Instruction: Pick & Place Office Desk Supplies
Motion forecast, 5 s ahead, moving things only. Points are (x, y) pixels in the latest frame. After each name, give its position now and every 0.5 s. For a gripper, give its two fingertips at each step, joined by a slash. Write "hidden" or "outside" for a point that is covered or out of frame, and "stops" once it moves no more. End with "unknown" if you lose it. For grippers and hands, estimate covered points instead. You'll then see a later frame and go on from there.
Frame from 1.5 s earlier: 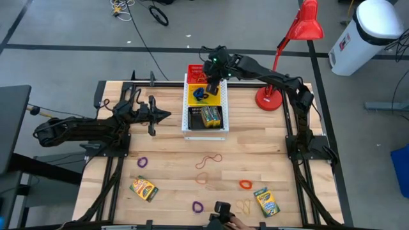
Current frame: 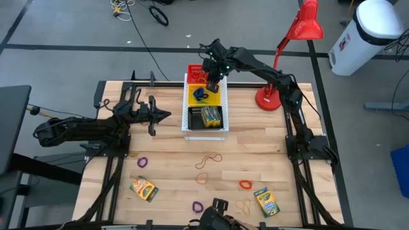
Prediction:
yellow and green crayon box: (267, 202) (267, 202) (267, 202) (267, 202) (267, 202) (267, 202) (266, 203) (258, 199) (241, 180) (233, 168) (229, 162)
robot's right gripper: (207, 81)/(207, 81) (210, 71)/(210, 71) (219, 90)/(219, 90) (235, 147)/(235, 147) (259, 188)/(260, 184) (261, 200)/(260, 194) (265, 196)/(264, 191) (260, 197)/(260, 196) (250, 167)/(250, 167) (240, 158)/(240, 158) (233, 158)/(233, 158)

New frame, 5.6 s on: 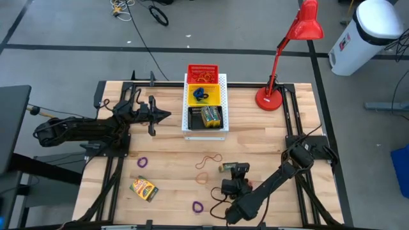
yellow and green crayon box: (228, 167) (227, 168) (226, 169) hidden hidden (224, 185) (224, 185) (222, 184) (211, 179) (200, 174) (191, 170)
robot's right gripper: (232, 168)/(233, 167) (227, 172)/(228, 167) (222, 179)/(225, 169) (223, 177)/(226, 163) (230, 182)/(231, 172) (232, 182)/(233, 181) (228, 200)/(228, 194) (223, 197)/(223, 190) (224, 188)/(224, 188) (201, 176)/(201, 176) (187, 169)/(187, 169)

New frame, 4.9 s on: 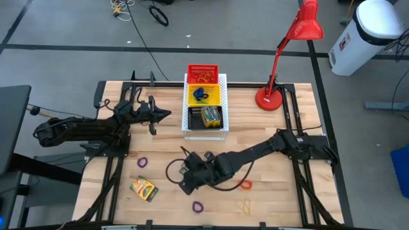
yellow and green crayon box: (191, 170) hidden hidden hidden hidden (189, 130) (194, 117) (197, 115) (198, 116) stops
robot's right gripper: (189, 171)/(189, 171) (181, 171)/(181, 171) (179, 165)/(179, 165) (179, 161)/(180, 161) (184, 159)/(185, 159) (186, 138)/(186, 137) (195, 112)/(195, 112) (200, 111)/(200, 111) (203, 110)/(203, 110) stops

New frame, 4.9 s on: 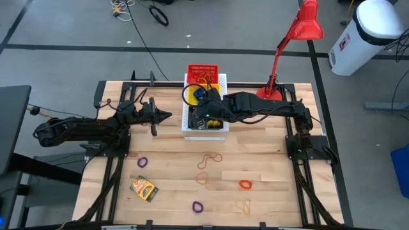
robot's left gripper: (172, 114)/(172, 114) (172, 114)/(172, 114) (172, 114)/(172, 114) (172, 114)/(172, 114) (172, 114)/(172, 114) (172, 114)/(172, 114) (172, 114)/(172, 115) (172, 114)/(172, 114) (172, 114)/(172, 114) (174, 127)/(174, 127) (170, 154)/(170, 155)
robot's right gripper: (203, 110)/(205, 109) (203, 120)/(209, 115) (202, 134)/(209, 130) (206, 130)/(212, 127) (205, 127)/(209, 125) (207, 126)/(207, 125) (205, 117)/(206, 117) (206, 114)/(207, 114) (206, 114)/(207, 113) (209, 148)/(209, 148) (217, 167)/(217, 167)

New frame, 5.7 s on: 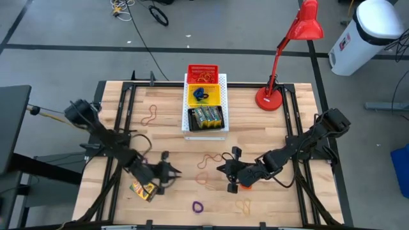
thin orange rubber band: (204, 181) (204, 181) (204, 181) (189, 173) (176, 137) (183, 95) (197, 76) (197, 77) stops
robot's left gripper: (181, 172)/(181, 176) (196, 180)/(195, 185) (200, 182)/(199, 185) (190, 177)/(190, 178) (170, 133)/(170, 133) (184, 88)/(184, 88) (196, 72)/(196, 72) (194, 71)/(195, 75) (189, 75)/(190, 81) (169, 99)/(169, 100) (166, 108)/(166, 108)

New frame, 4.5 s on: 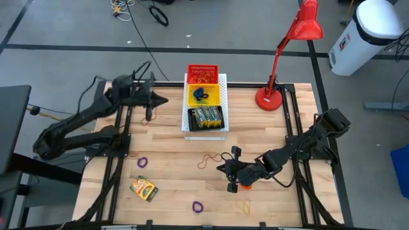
orange hair tie: (245, 185) (245, 185) hidden hidden hidden hidden (212, 81) (201, 88) (197, 96) stops
robot's left gripper: (169, 99)/(169, 100) (166, 108)/(166, 108) stops
robot's right gripper: (217, 169)/(217, 168) (214, 165)/(214, 163) (239, 180)/(240, 178) (242, 188)/(244, 183) (244, 179)/(244, 178) (230, 135)/(230, 134) (212, 86)/(212, 85) (201, 92)/(201, 92) (202, 93)/(203, 88) (221, 98)/(221, 97) (240, 130)/(240, 130)

